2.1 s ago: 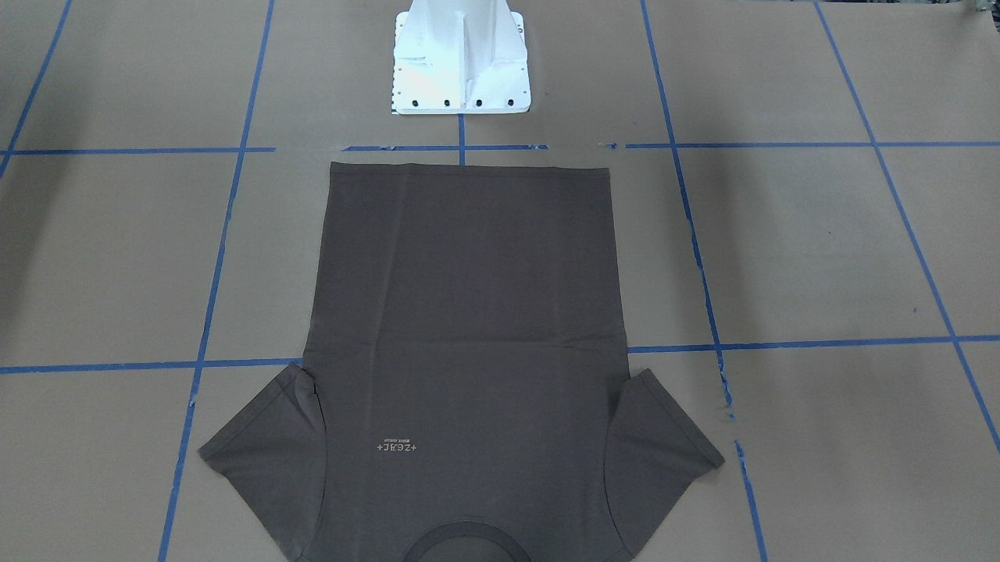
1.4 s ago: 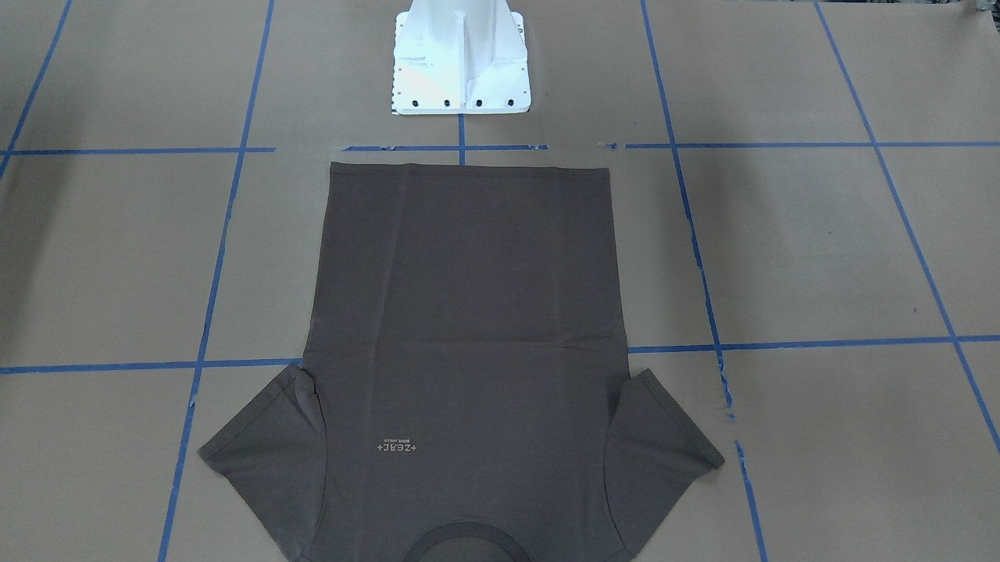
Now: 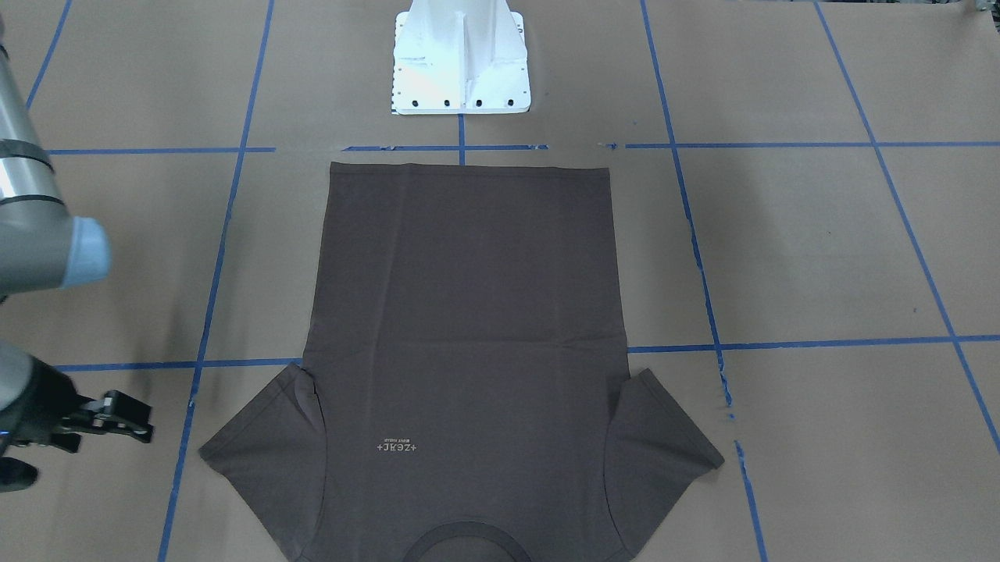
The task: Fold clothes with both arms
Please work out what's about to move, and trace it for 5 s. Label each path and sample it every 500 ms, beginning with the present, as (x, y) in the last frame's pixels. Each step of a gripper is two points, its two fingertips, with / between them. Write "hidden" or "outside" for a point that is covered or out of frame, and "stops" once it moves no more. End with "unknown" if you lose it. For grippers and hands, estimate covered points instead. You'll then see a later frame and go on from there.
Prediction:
robot's right gripper: (145, 436)/(77, 446) (218, 447)/(154, 453) (238, 439)/(176, 445) (249, 445)/(186, 451) (251, 448)/(188, 455) (246, 448)/(187, 454) (233, 452)/(212, 454) (234, 455)/(232, 455) (286, 456)/(284, 456) (368, 454)/(367, 455) (392, 448)/(388, 449)

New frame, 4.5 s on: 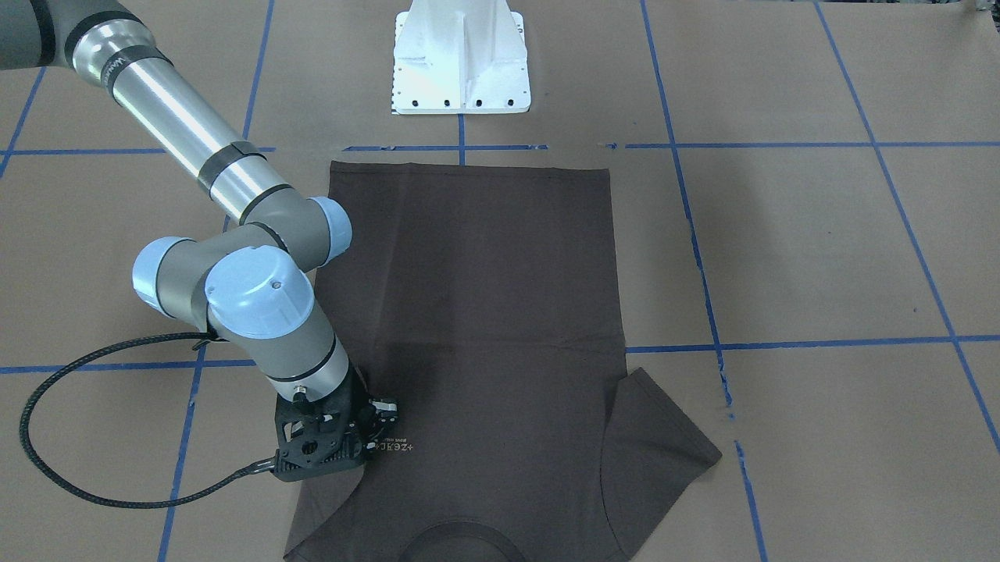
robot's left gripper: outside outside outside (945, 385)/(875, 372) (785, 420)/(725, 416) (736, 439)/(680, 442) (741, 447)/(685, 453) (743, 449)/(688, 455) (736, 453)/(681, 459) (726, 458)/(688, 462) (713, 461)/(692, 463)
robot's right gripper: (366, 455)/(364, 455) (391, 449)/(388, 449) (418, 428)/(370, 439) (363, 368)/(294, 372) (294, 322)/(226, 325) stops

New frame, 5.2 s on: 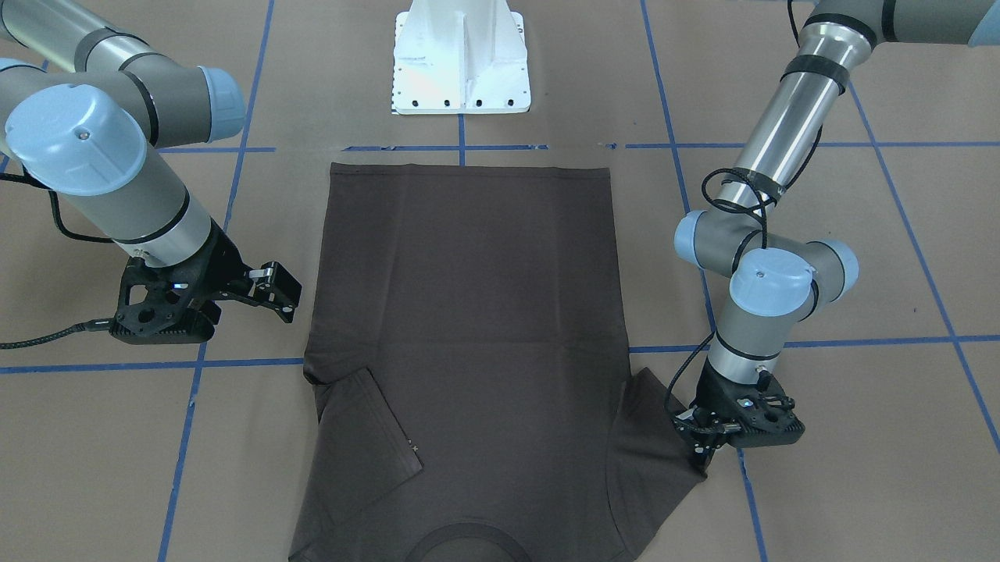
robot's left gripper: (701, 462)/(697, 463) (675, 465)/(673, 465) (601, 461)/(599, 461) (549, 433)/(547, 433) (548, 424)/(521, 427) (563, 352)/(502, 353) (628, 269)/(567, 259) (634, 246)/(573, 230) (640, 247)/(578, 231) stops
robot's right gripper: (289, 317)/(221, 319) (288, 317)/(221, 319) (289, 317)/(221, 319) (288, 318)/(220, 319) (287, 317)/(220, 319) (286, 268)/(223, 269) (315, 204)/(262, 203) (335, 177)/(288, 175) (354, 170)/(307, 166) (358, 170)/(313, 165) (349, 170)/(328, 168)

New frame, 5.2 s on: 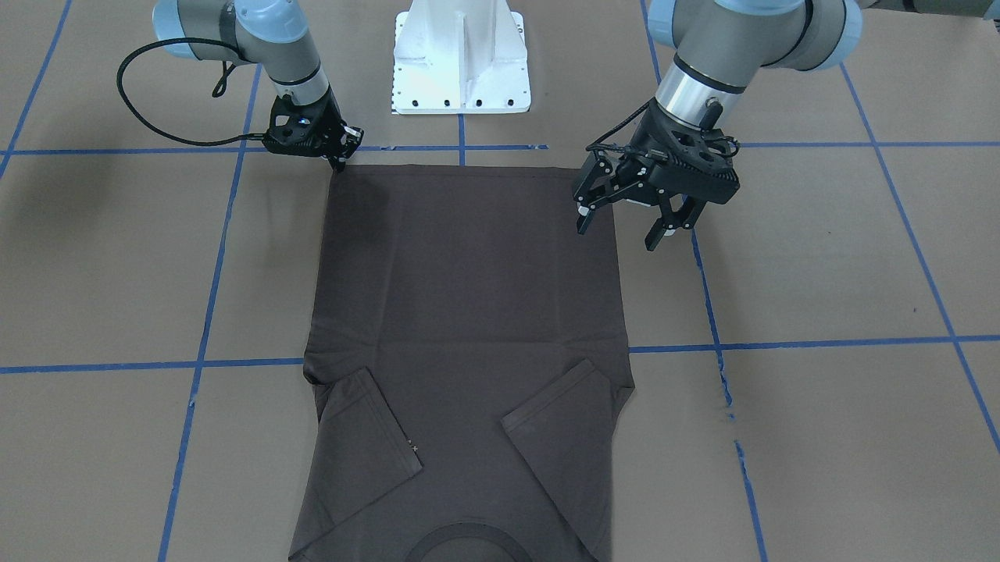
dark brown T-shirt: (466, 375) (466, 374) (466, 373) (466, 373) (466, 373) (466, 373) (466, 373) (466, 373) (466, 373) (467, 364) (471, 335)
robot's left gripper: (645, 249)/(582, 233) (652, 249)/(590, 234) (685, 195)/(633, 191) (631, 168)/(589, 177) (623, 177)/(582, 189) (626, 180)/(586, 193) (623, 179)/(586, 191) (612, 181)/(589, 188) (606, 181)/(590, 186) (596, 178)/(595, 178) (588, 151)/(587, 151)
robot's right gripper: (343, 169)/(336, 168) (344, 164)/(342, 164) (349, 153)/(348, 153) (348, 156)/(347, 156) (347, 157)/(346, 157) (347, 157)/(346, 157) (347, 158)/(346, 158) (346, 158)/(345, 158) (346, 158)/(345, 158) (345, 159)/(344, 159) (345, 147)/(343, 147)

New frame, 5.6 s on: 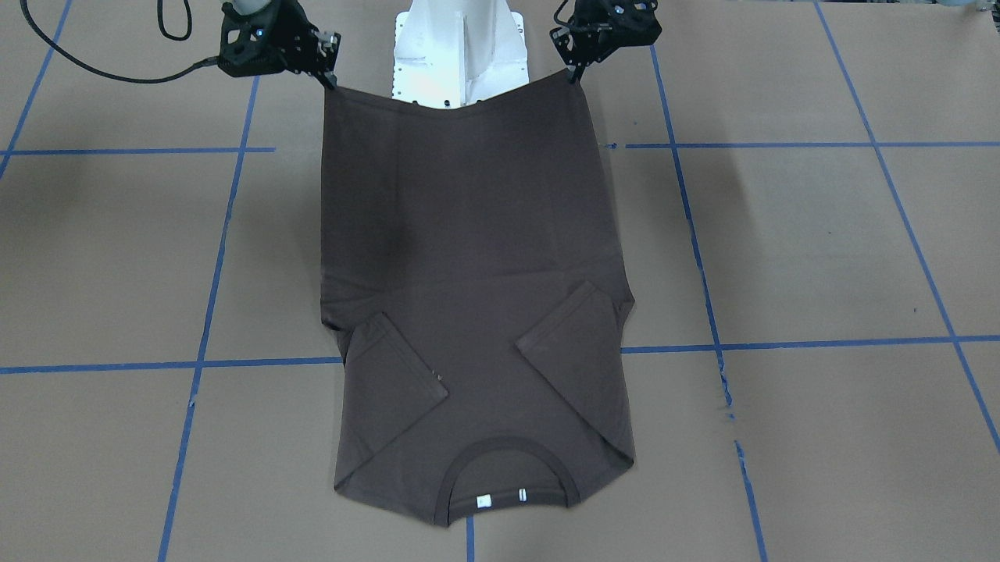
dark brown T-shirt: (475, 301) (470, 283) (466, 268) (468, 310) (469, 320) (470, 329) stops
robot's left gripper: (570, 73)/(570, 73) (565, 43)/(564, 43) (607, 127)/(606, 127) (640, 242)/(639, 242) (654, 331)/(653, 331) (642, 362)/(641, 362) (650, 362)/(623, 367) (660, 353)/(603, 361) (644, 334)/(585, 339) (638, 327)/(579, 332) (637, 327)/(577, 331)
robot's right gripper: (329, 70)/(328, 70) (316, 43)/(315, 44) (310, 142)/(309, 142) (290, 254)/(289, 254) (293, 336)/(291, 336) (310, 362)/(309, 362) (314, 365)/(306, 364) (341, 351)/(295, 344) (355, 283)/(303, 276) (345, 264)/(295, 257) (338, 260)/(312, 257)

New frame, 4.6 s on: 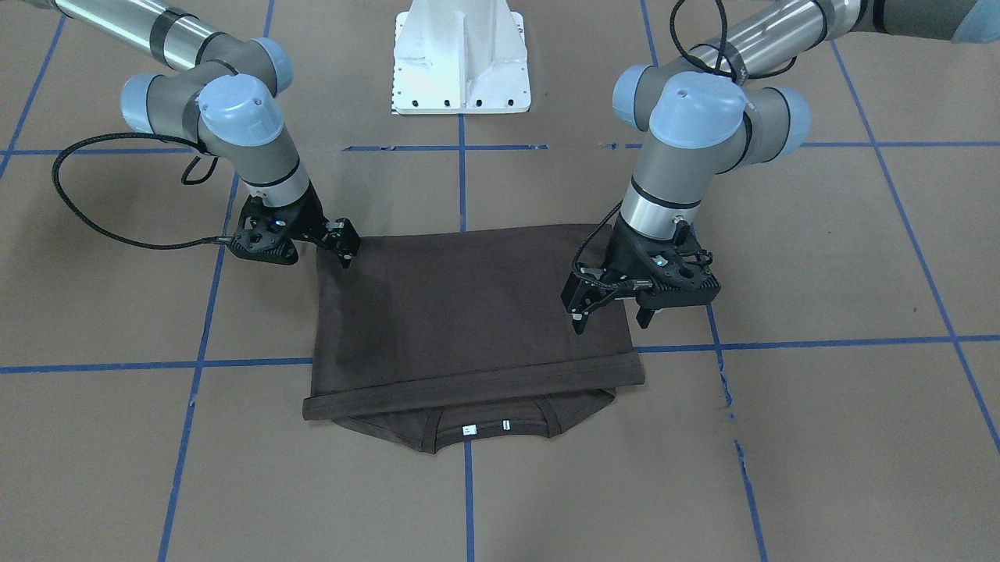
dark brown T-shirt: (469, 329) (469, 329) (461, 319) (432, 282) (394, 228) (392, 226) (392, 226) (392, 226) (398, 230) (405, 235) (413, 240)
robot's left gripper: (638, 327)/(579, 331) (637, 327)/(577, 331) (636, 327)/(576, 331) (631, 325)/(571, 327) (630, 320)/(570, 322) (613, 273)/(558, 276) (580, 215)/(536, 229) (564, 198)/(528, 214) (557, 202)/(534, 212) (545, 207)/(544, 208) (559, 230)/(559, 230)
robot's right gripper: (345, 263)/(296, 256) (334, 259)/(319, 257) (329, 248)/(328, 248) (317, 174)/(316, 174) (310, 109)/(309, 109) (331, 108)/(298, 108) (352, 133)/(302, 135) (352, 141)/(302, 144) stops

